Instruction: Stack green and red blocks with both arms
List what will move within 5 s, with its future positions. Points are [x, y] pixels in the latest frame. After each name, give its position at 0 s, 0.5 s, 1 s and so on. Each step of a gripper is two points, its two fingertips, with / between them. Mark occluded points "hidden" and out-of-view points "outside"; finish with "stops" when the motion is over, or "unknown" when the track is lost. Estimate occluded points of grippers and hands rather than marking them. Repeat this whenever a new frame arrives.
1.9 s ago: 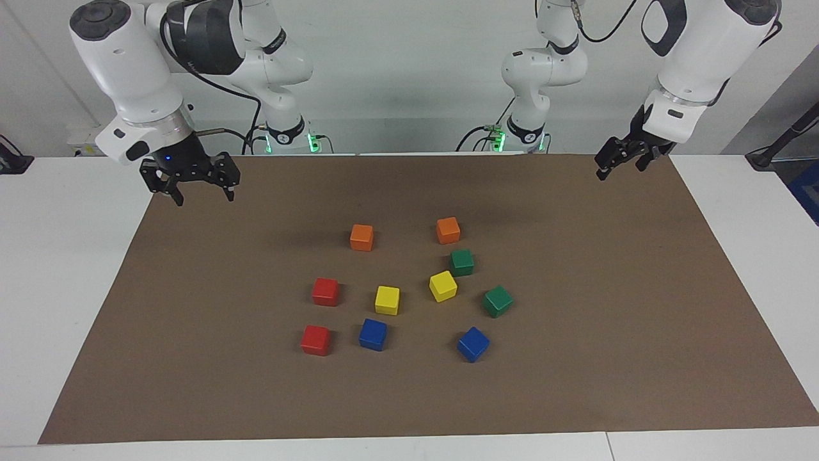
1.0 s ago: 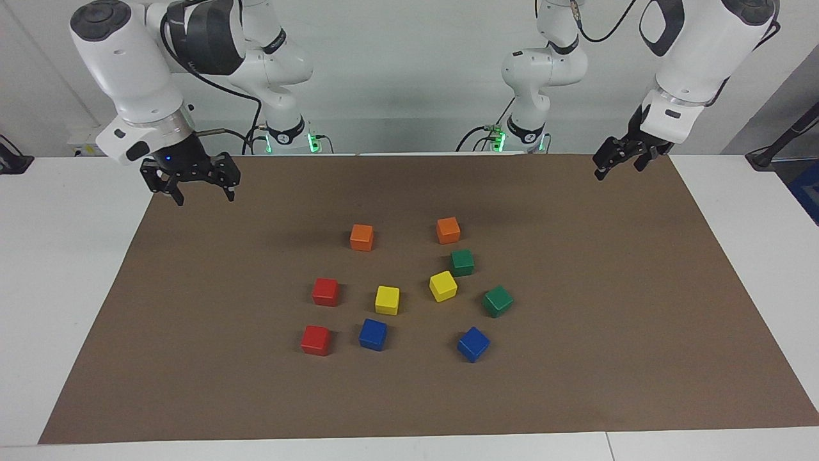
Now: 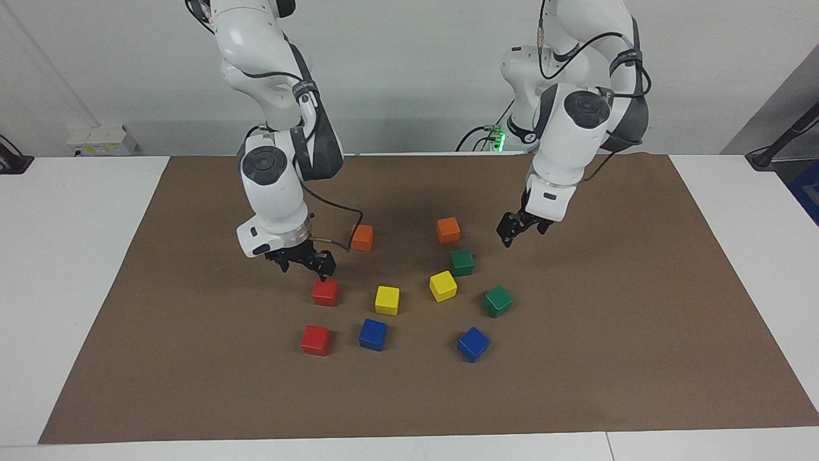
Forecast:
red cube: [326, 292] [326, 292] [324, 292] [305, 288] [273, 282] [220, 278] stops
green cube: [462, 262] [462, 262] [462, 262] [465, 262] [470, 261] [616, 265] [606, 278] stops
robot's left gripper: [499, 251]/[531, 240] [457, 258]/[488, 248] [448, 268]/[479, 258] [447, 271]/[469, 263] [521, 255]/[539, 248] [600, 267]/[619, 264] [593, 281]/[611, 277] [589, 281]/[608, 277] [591, 285]/[621, 273] [506, 308]/[532, 287] [496, 315]/[521, 295]
robot's right gripper: [291, 276]/[325, 285] [305, 282]/[339, 290] [310, 287]/[336, 291] [306, 287]/[326, 290] [220, 272]/[242, 272] [212, 274]/[233, 275] [211, 278]/[235, 278] [205, 275]/[244, 275] [263, 302]/[302, 308] [287, 332]/[325, 338] [290, 342]/[327, 348]

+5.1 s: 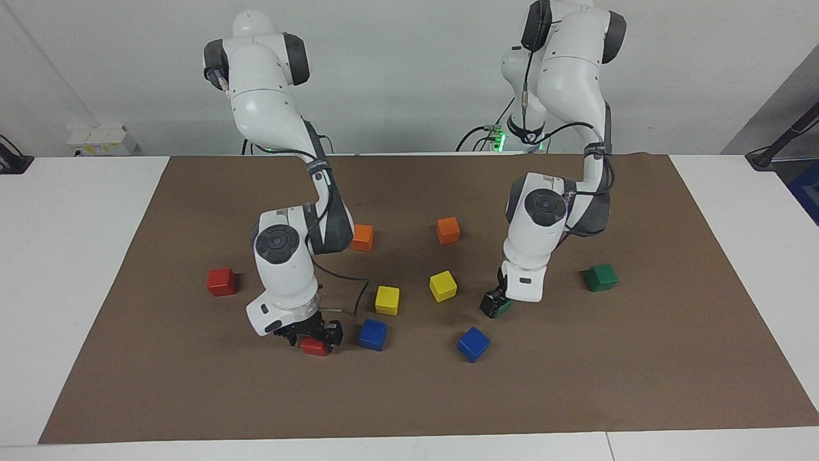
red cube: [316, 339] [317, 341] [290, 329] [218, 275] [215, 274] stops
green cube: [498, 301] [498, 301] [497, 302] [546, 280] [622, 254] [617, 263] [613, 266] stops
robot's left gripper: [492, 316]/[517, 296] [490, 316]/[512, 299] [487, 314]/[505, 299] [536, 288]/[553, 277] [611, 258]/[630, 254] [603, 268]/[623, 265] [599, 270]/[619, 268] [599, 271]/[619, 268] [604, 261]/[639, 257] [629, 188]/[666, 183] [622, 187]/[659, 182]
robot's right gripper: [294, 343]/[328, 349] [308, 343]/[329, 347] [288, 335]/[310, 337] [212, 282]/[235, 280] [209, 281]/[231, 279] [205, 280]/[227, 278] [202, 280]/[224, 277] [202, 279]/[224, 278] [192, 278]/[230, 275] [171, 250]/[214, 245] [173, 201]/[220, 194]

